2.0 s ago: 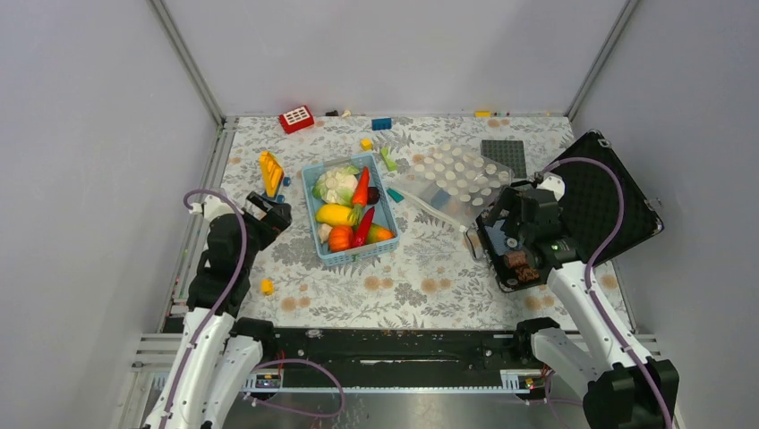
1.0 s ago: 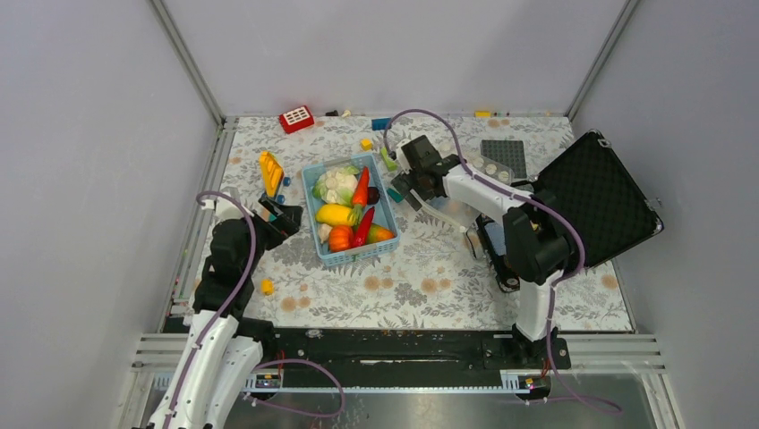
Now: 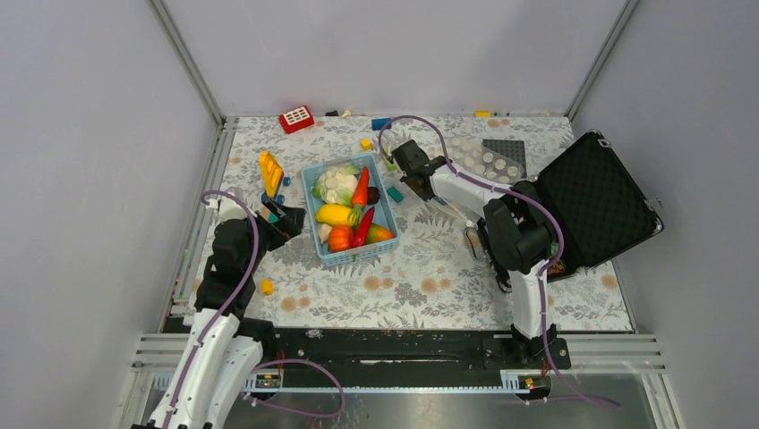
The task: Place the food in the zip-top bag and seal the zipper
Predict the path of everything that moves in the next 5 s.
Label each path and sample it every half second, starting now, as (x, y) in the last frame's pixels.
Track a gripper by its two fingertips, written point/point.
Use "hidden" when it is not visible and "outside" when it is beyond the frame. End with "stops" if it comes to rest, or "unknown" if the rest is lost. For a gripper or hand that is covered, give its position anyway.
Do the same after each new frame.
clear dotted zip-top bag: (468, 178) (478, 193) (459, 227) (452, 222) (437, 224) (438, 228) (447, 237) (448, 239) (440, 236) stops
left gripper: (263, 198)/(304, 211) (290, 200)/(328, 213) (387, 199)/(417, 225) (406, 179)/(435, 214) (412, 206)/(418, 214) (402, 215)/(406, 222) (415, 201)/(420, 235) (387, 205)/(404, 233) (375, 202)/(380, 230) (365, 223)/(378, 231) (360, 226)/(374, 228)
right gripper: (415, 191)/(425, 199) (438, 196)/(445, 201) (447, 213)/(451, 220) (441, 206)/(446, 215) (435, 207)/(439, 214) (447, 213)/(452, 219) (452, 220)/(457, 226) (444, 221)/(448, 226) (438, 217)/(443, 221) stops

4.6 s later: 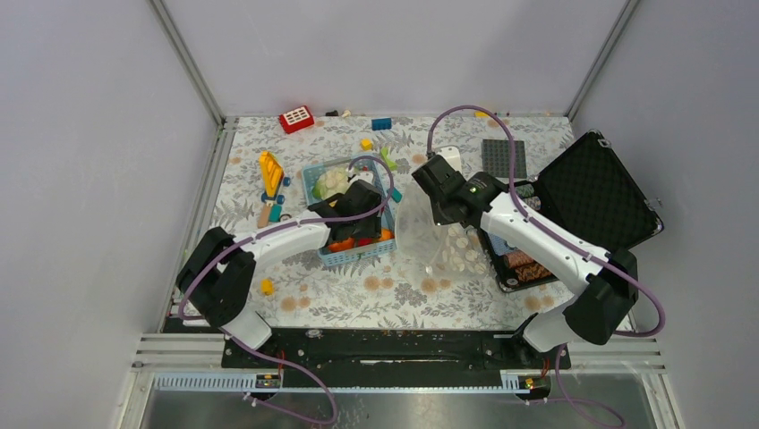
clear dotted zip-top bag: (439, 236) (439, 238) (439, 240) (440, 241) (440, 242) (443, 242) (448, 243) (452, 245) (448, 243) (435, 236) (435, 238)
red chili pepper: (365, 229) (363, 223) (362, 218) (365, 215) (367, 208) (382, 200) (411, 203) (423, 207) (423, 224) (434, 260) (440, 266)
left gripper: (363, 228)/(378, 231) (359, 225)/(372, 227) (356, 223)/(368, 223) (360, 227)/(372, 226) (364, 222)/(375, 223) (381, 210)/(390, 215) (409, 211)/(419, 217) (422, 215)/(430, 222) (413, 217)/(425, 227) (396, 210)/(420, 229) (362, 211)/(378, 230)

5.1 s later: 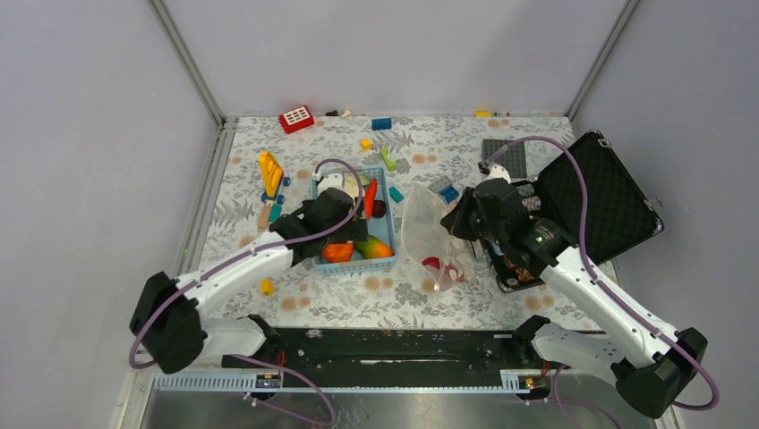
small orange pumpkin: (338, 250) (337, 250) (337, 250) (340, 231) (403, 232) (420, 238) (410, 255) (445, 259) stops
left gripper: (344, 225)/(365, 235) (328, 243)/(360, 245) (325, 247)/(356, 248) (335, 226)/(357, 228) (396, 218)/(411, 236) (415, 218)/(431, 244) (416, 218)/(432, 248) (401, 217)/(426, 244) (364, 217)/(378, 244) (344, 213)/(349, 242) (351, 206)/(352, 235)
right gripper: (440, 220)/(444, 225) (441, 222)/(445, 227) (441, 223)/(445, 228) (440, 224)/(444, 228) (436, 224)/(440, 229) (427, 224)/(431, 229) (421, 225)/(425, 230) (423, 226)/(427, 230) (425, 231)/(428, 234) stops

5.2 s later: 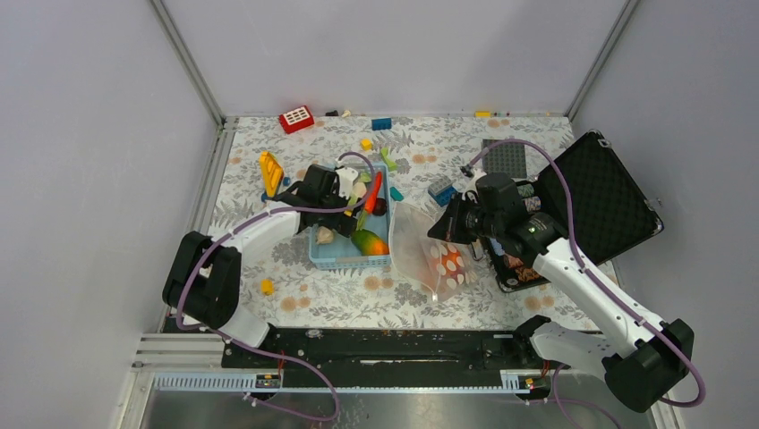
orange carrot with green top: (372, 197) (373, 198) (375, 204) (374, 211) (370, 212) (369, 214) (369, 216) (377, 204) (392, 195) (407, 211) (408, 228)
left gripper: (353, 204)/(352, 232) (362, 194)/(356, 223) (366, 182)/(360, 216) (364, 185)/(360, 221) (366, 181)/(367, 214) (368, 202)/(383, 209) (362, 208)/(377, 209) (370, 203)/(386, 208) (385, 201)/(401, 209) (405, 221)/(421, 218) (410, 241)/(428, 225)

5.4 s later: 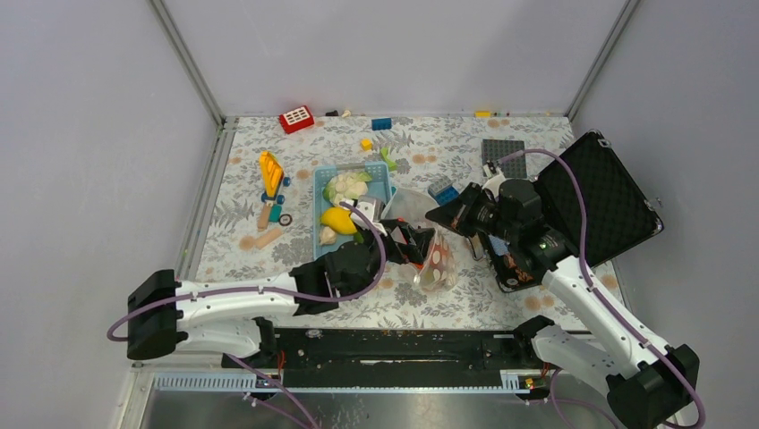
green and orange mango: hidden (372, 242) (372, 242) (372, 242) (373, 242) (374, 242) (370, 242) (370, 242) (373, 239) (381, 231) (383, 229)
white garlic bulb: (327, 236) hidden (327, 236) (327, 236) (327, 236) (327, 236) (326, 237) (327, 245) (332, 245) (342, 242) (345, 242)
left gripper: (415, 258)/(434, 231) (357, 189)/(383, 209) (357, 165)/(368, 200) (372, 169)/(383, 206) (375, 179)/(385, 206) (370, 203)/(385, 207) (370, 212)/(387, 211) (368, 212)/(383, 210) (372, 202)/(387, 200) stops
right gripper: (425, 213)/(428, 218) (434, 218)/(438, 223) (440, 225)/(443, 230) (442, 227)/(446, 232) stops

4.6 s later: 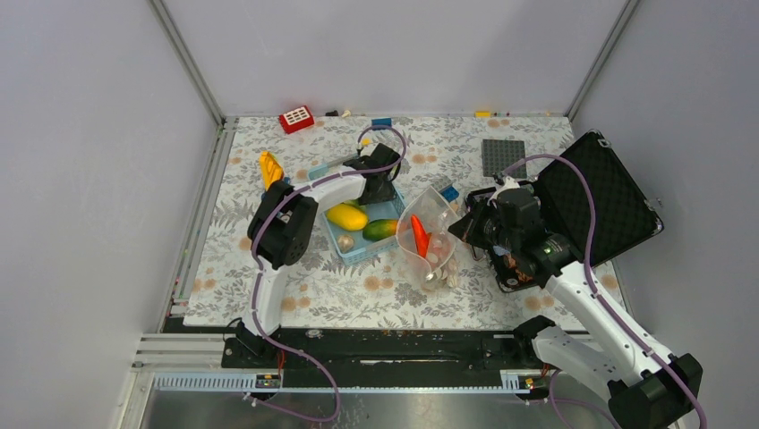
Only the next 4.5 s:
clear dotted zip-top bag: (429, 239) (429, 239) (429, 239) (430, 239) (435, 238) (436, 238) (448, 236) (453, 236) stops
small orange pumpkin: (434, 248) (434, 248) (434, 248) (435, 248) (441, 249) (442, 253) (449, 248) stops
orange carrot with green top: (420, 239) (420, 239) (420, 239) (421, 241) (428, 249) (430, 252) (438, 243) stops
left gripper: (376, 199)/(393, 196) (373, 200)/(390, 196) (367, 202)/(383, 198) (373, 198)/(385, 199) (422, 196)/(432, 220) (443, 210)/(451, 244) (403, 196)/(423, 224) (387, 193)/(395, 227) (386, 182)/(392, 217) (391, 189)/(396, 224)
right gripper: (448, 228)/(452, 232) (448, 228)/(452, 232) (448, 228)/(452, 232) (448, 227)/(452, 232) (448, 224)/(452, 229) (449, 224)/(453, 229) (465, 222)/(469, 227) (472, 224)/(476, 228) stops

